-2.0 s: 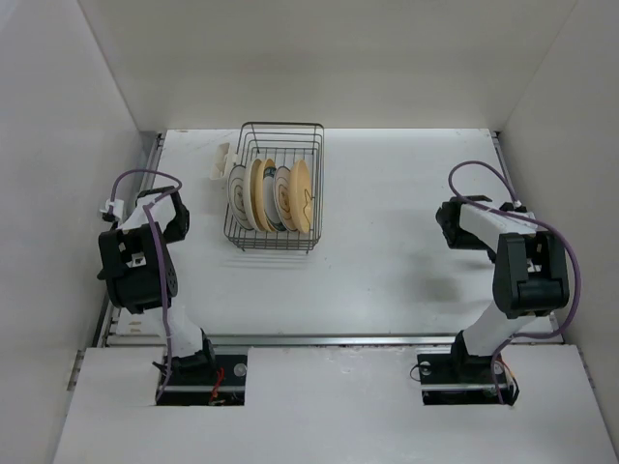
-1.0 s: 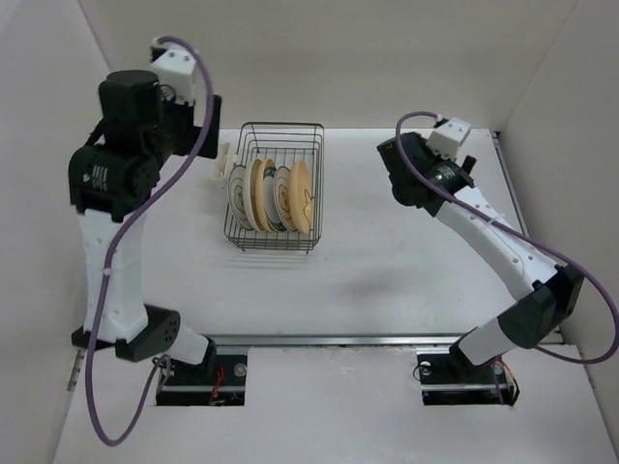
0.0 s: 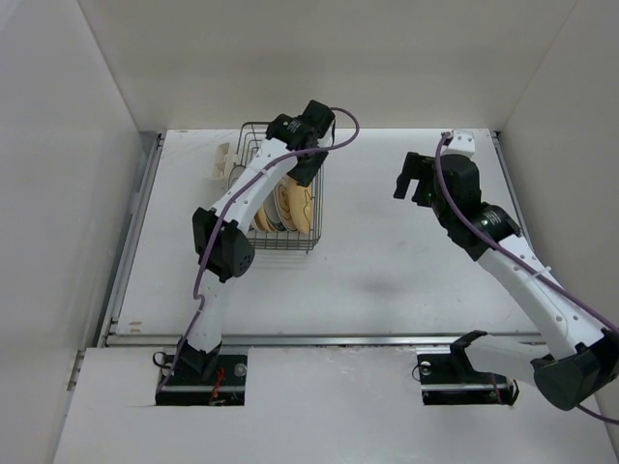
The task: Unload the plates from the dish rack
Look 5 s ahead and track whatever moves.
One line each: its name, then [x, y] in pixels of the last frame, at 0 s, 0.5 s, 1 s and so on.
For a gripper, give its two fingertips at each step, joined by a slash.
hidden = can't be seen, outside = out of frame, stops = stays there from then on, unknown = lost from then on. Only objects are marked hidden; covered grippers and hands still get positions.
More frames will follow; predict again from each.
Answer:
yellow plate: [301, 196] [296, 198] [308, 187] [326, 192] [330, 198] [333, 200] [343, 195] [356, 175] [406, 183] [400, 206] [399, 207]
robot's left gripper: [281, 171]/[298, 182] [284, 174]/[286, 175] [285, 123]/[287, 125] [299, 143]/[302, 144] [310, 172]/[313, 173] [312, 173]/[315, 174] [316, 176]/[319, 177] [273, 157]/[309, 170] [185, 189]/[205, 188] [207, 219]/[223, 219] [219, 228]/[221, 228]
robot's right gripper: [400, 178]/[436, 183] [403, 182]/[438, 189] [395, 184]/[430, 189] [379, 186]/[405, 191] [367, 204]/[387, 209] [370, 193]/[389, 195] [364, 203]/[364, 203] [387, 189]/[387, 189] [428, 207]/[428, 207] [417, 218]/[427, 231] [417, 202]/[431, 217]

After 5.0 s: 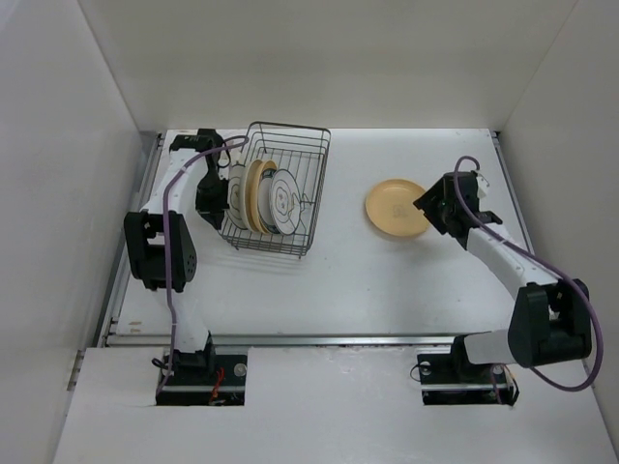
white patterned plate: [284, 202] [284, 202] [285, 202] [289, 201] [290, 200] [290, 196] [293, 188] hidden hidden [381, 279] [380, 278]
green-rimmed white plate: [271, 202] [271, 202] [272, 202] [276, 201] [279, 200] stops
robot's left gripper: [219, 228]/[221, 228] [219, 229]/[221, 228] [221, 229]/[223, 229] [228, 231]/[230, 230] [226, 230]/[229, 230] [216, 217]/[224, 216] [213, 210]/[221, 209] [212, 201]/[220, 200] [210, 195]/[219, 194] [217, 187]/[241, 189] [234, 172]/[255, 179]
robot's right gripper: [417, 202]/[431, 217] [351, 188]/[370, 193] [280, 204]/[300, 200] [273, 200]/[291, 197] [277, 199]/[284, 198] [282, 194]/[282, 194] [294, 161]/[294, 161] [346, 181]/[346, 181] [353, 265]/[353, 265] [342, 286]/[360, 281] [339, 260]/[365, 257]

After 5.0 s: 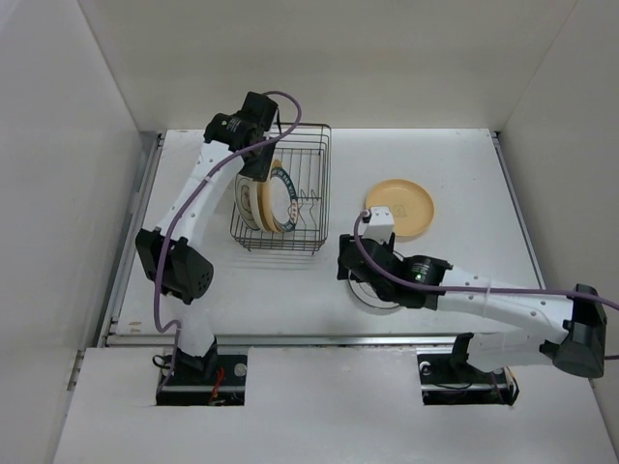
white patterned plate: [248, 197] [248, 197] [249, 197] [241, 166] [260, 133] [320, 186] [328, 204] [337, 211] [354, 234] [370, 257] [377, 271]
robot's left gripper: [232, 171]/[253, 177] [227, 179]/[247, 183] [236, 189]/[238, 189] [230, 162]/[233, 162] [234, 130]/[236, 130] [295, 179]/[297, 179] [301, 193]/[303, 193] [285, 196]/[310, 199] [239, 174]/[276, 181] [227, 169]/[265, 177] [222, 166]/[260, 175]
robot's right gripper: [339, 258]/[366, 256] [341, 255]/[368, 254] [345, 253]/[371, 253] [344, 254]/[370, 254] [355, 209]/[376, 216] [347, 205]/[366, 208] [352, 210]/[363, 213] [366, 219]/[366, 219] [407, 272]/[407, 272] [396, 269]/[412, 286] [387, 269]/[407, 285]

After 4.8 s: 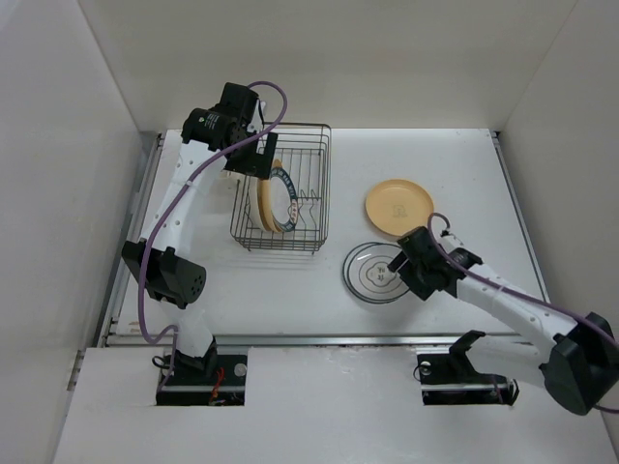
cream plate: [259, 195] [259, 195] [259, 195] [259, 195] [256, 183] [252, 155] [301, 161] [333, 198] [334, 199] [333, 203] [356, 198]
robot's left gripper: [223, 168]/[262, 176] [219, 165]/[258, 175] [226, 170]/[259, 179] [243, 180]/[257, 184] [246, 180]/[251, 181] [234, 140]/[239, 141] [270, 134]/[275, 136] [312, 183]/[315, 184] [310, 182]/[314, 184] [312, 186]/[315, 188] [274, 167]/[309, 180]
robot's right gripper: [392, 269]/[410, 287] [385, 267]/[408, 283] [387, 248]/[411, 264] [388, 248]/[412, 263] [390, 246]/[414, 261] [388, 241]/[412, 254] [362, 203]/[381, 209] [349, 204]/[368, 211] [370, 203]/[391, 212] [364, 214]/[364, 214] [389, 216]/[389, 216]

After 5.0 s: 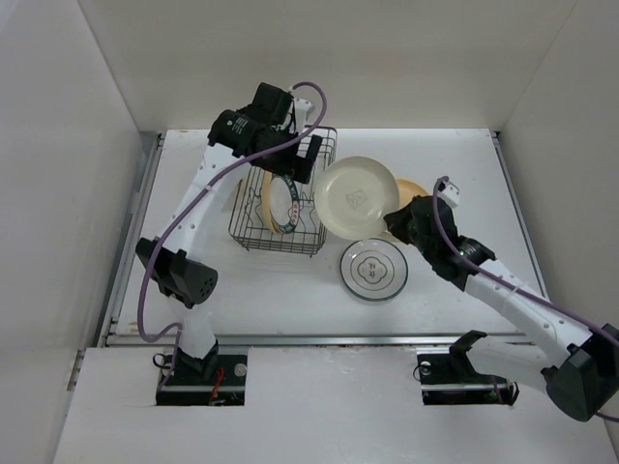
cream plate: [357, 198] [408, 193] [399, 200] stops
yellow plate: [275, 197] [275, 197] [275, 197] [275, 197] [273, 197] [269, 195] [276, 149] [304, 155] [331, 187] [343, 198] [387, 196]
robot's left gripper: [274, 167]/[309, 180] [242, 154]/[279, 167] [240, 154]/[276, 168] [246, 160]/[275, 172] [262, 175]/[268, 178] [260, 168]/[262, 170] [256, 128]/[258, 129] [272, 124]/[274, 125] [312, 173]/[314, 174] [305, 174]/[318, 179] [262, 157]/[300, 171]
robot's right gripper: [389, 216]/[389, 216] [430, 216]/[430, 216] [414, 206]/[427, 220] [419, 203]/[434, 218] [418, 212]/[435, 226] [419, 209]/[436, 224] [416, 208]/[434, 221] [382, 187]/[405, 195] [369, 196]/[388, 199] [374, 202]/[374, 202] [418, 208]/[419, 208]

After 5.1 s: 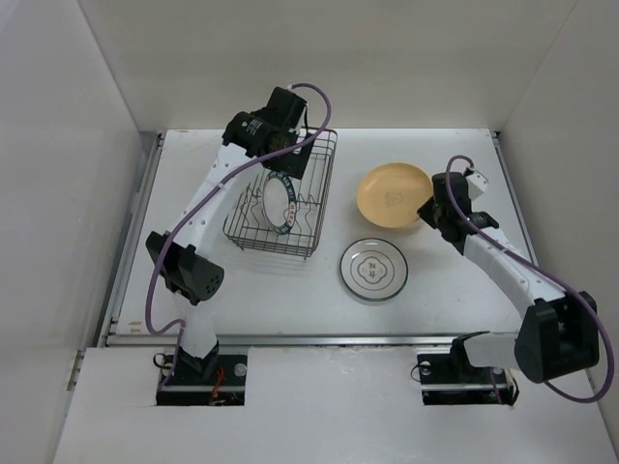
green-rimmed white plate: [280, 202] [280, 202] [280, 202] [280, 202] [274, 200] [275, 158] [327, 187] [338, 196] [341, 202] [374, 242] [376, 267]
robot's left gripper: [255, 158]/[292, 172] [245, 164]/[282, 178] [245, 164]/[281, 178] [249, 181]/[278, 196] [261, 196]/[264, 197] [257, 161]/[260, 161] [309, 186]/[311, 186] [316, 194]/[317, 194] [277, 191]/[309, 198] [199, 206]/[223, 210] [213, 223]/[218, 224]
robot's right gripper: [424, 209]/[424, 209] [426, 206]/[430, 209] [422, 211]/[439, 222] [421, 211]/[437, 222] [426, 201]/[444, 212] [403, 188]/[429, 198] [365, 204]/[385, 203] [357, 208]/[359, 209] [365, 215]/[365, 215] [397, 253]/[397, 253] [391, 274]/[407, 282]

